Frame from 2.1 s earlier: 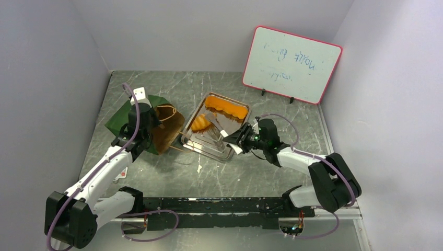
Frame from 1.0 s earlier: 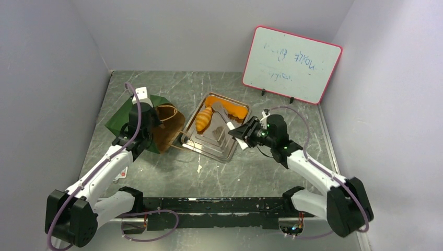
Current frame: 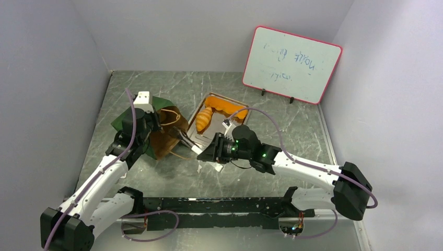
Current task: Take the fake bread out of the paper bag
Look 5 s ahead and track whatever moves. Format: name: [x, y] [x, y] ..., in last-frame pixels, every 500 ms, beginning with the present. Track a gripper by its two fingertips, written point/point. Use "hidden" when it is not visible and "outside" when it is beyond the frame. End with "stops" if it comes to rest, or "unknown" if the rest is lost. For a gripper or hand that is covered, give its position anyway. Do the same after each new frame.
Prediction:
metal tongs with white handle: [197, 148] [188, 144] [180, 137] [177, 128] [172, 126] [170, 127] [172, 132] [180, 137] [186, 138] [197, 140] [215, 137]
brown bread slice: hidden hidden hidden hidden hidden hidden hidden hidden hidden [175, 124] [195, 116]
robot's right gripper: [198, 157]/[202, 159] [186, 154]/[191, 156] [182, 142]/[186, 146] [177, 133]/[181, 138] [173, 131]/[178, 136] [170, 130]/[175, 136] [174, 138]/[176, 140] [181, 143]/[183, 145] [187, 144]/[188, 146] [197, 147]/[199, 149] [217, 143]/[219, 145]

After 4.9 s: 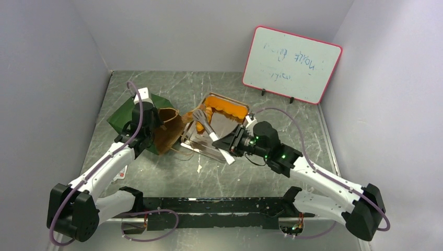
metal tongs with white handle: [214, 137] [227, 136] [233, 135] [230, 129] [231, 128] [233, 126] [219, 140] [205, 150] [188, 148] [172, 141] [167, 139]
brown bread slice: [193, 115] [212, 121] [220, 121] [219, 117] stops
robot's right gripper: [214, 143]/[216, 145] [230, 142]/[232, 145] [232, 140]/[234, 143] [229, 135]/[233, 139] [230, 133]/[234, 137] [233, 132]/[237, 135] [220, 146]/[224, 148] [205, 160]/[210, 161] [189, 156]/[193, 157] [170, 145]/[175, 147] [168, 146]/[174, 148]

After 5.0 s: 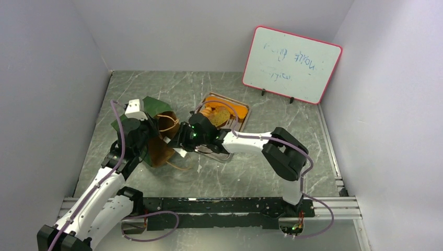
green paper bag: [147, 129] [147, 128] [144, 125] [145, 126] [147, 127] [147, 125] [147, 122] [146, 121] [143, 121] stops
metal tongs with white handle: [166, 139] [161, 137] [159, 137] [160, 136] [169, 138] [180, 140] [196, 146] [209, 147] [225, 147] [234, 148] [235, 146]
pale curved bread: hidden hidden hidden hidden hidden [163, 119] [175, 118] [190, 115] [213, 112] [231, 117] [234, 118]
robot's left gripper: [156, 119]/[157, 119] [157, 120]/[158, 119] [157, 120]/[158, 120] [157, 120]/[159, 120] [155, 119]/[156, 118] [154, 116]/[155, 115] [154, 107]/[156, 106] [152, 106]/[153, 105] [150, 106]/[152, 106] stops
robot's right gripper: [168, 146]/[173, 148] [163, 143]/[169, 146] [160, 143]/[166, 146] [164, 142]/[165, 143] [172, 145]/[174, 146] [181, 146]/[184, 147] [198, 153]/[200, 154] [209, 154]/[211, 155] [225, 154]/[227, 155] [232, 155]/[234, 157] [232, 151]/[234, 154]

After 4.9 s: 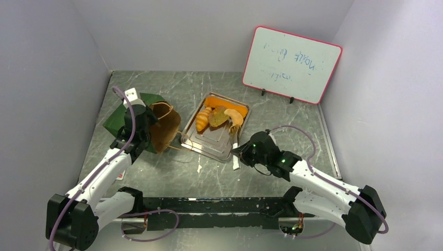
green paper bag: [143, 123] [143, 123] [143, 123] [143, 124] [143, 125] [143, 127] [141, 130] [139, 132] stops
metal tongs with white handle: [235, 146] [232, 144] [229, 144] [225, 145] [208, 146] [186, 147] [169, 147] [162, 147] [156, 147] stops
robot's left gripper: [149, 109]/[151, 109] [150, 109]/[151, 109] [150, 110]/[151, 110] [149, 112]/[151, 111] [149, 114]/[150, 114] [149, 117]/[151, 117] [148, 121]/[149, 121] [147, 126]/[149, 125] stops
robot's right gripper: [233, 152]/[235, 154] [230, 149]/[234, 154] [234, 152]/[238, 157] [229, 153]/[233, 156] [207, 155]/[212, 156] [187, 155]/[192, 155] [171, 154]/[175, 154] [163, 156]/[168, 156] [157, 153]/[162, 154] stops

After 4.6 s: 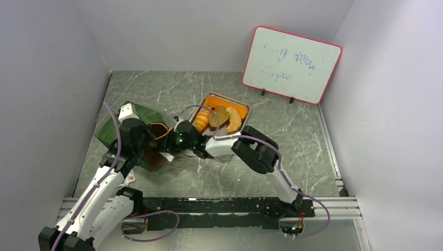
green paper bag: [135, 134] [136, 133] [137, 132] [137, 131] [137, 128] [138, 125] [141, 124] stops
robot's left gripper: [149, 128]/[150, 128] [151, 126]/[152, 125] [150, 120]/[151, 120] [150, 119]/[151, 119] [155, 117]/[156, 117] [156, 116]/[157, 117] [152, 120]/[153, 120] [147, 118]/[149, 118] [123, 117]/[135, 111] [96, 123]/[106, 110] [103, 127]/[110, 113]
robot's right gripper: [153, 150]/[158, 151] [156, 151]/[161, 152] [155, 152]/[160, 152] [150, 153]/[154, 152] [147, 156]/[151, 155] [147, 151]/[151, 150] [150, 151]/[153, 150] [157, 149]/[161, 149] [155, 151]/[159, 151] stops

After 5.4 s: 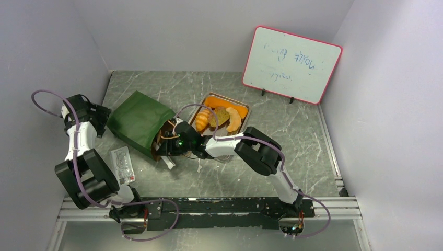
green paper bag: [142, 124] [142, 123] [143, 122] [145, 120] [146, 119] [147, 118] [148, 118] stops
metal tongs with white handle: [156, 148] [156, 146] [156, 146] [160, 148] [161, 152] [166, 154] [170, 156] [171, 154] [172, 152] [172, 148] [169, 146]
robot's left gripper: [105, 128]/[110, 113] [111, 128]/[114, 118] [114, 121]/[114, 120] [114, 113]/[114, 112] [115, 110]/[115, 109] [115, 110]/[115, 109] [114, 110]/[115, 109] [115, 112]/[115, 111] [115, 112]/[115, 111] stops
robot's right gripper: [157, 154]/[161, 154] [155, 153]/[160, 153] [156, 153]/[160, 153] [162, 156]/[166, 156] [161, 158]/[165, 159] [168, 162]/[172, 163] [172, 163]/[175, 164] [173, 160]/[176, 162] [175, 157]/[179, 160] [174, 153]/[178, 156] [171, 151]/[174, 153]

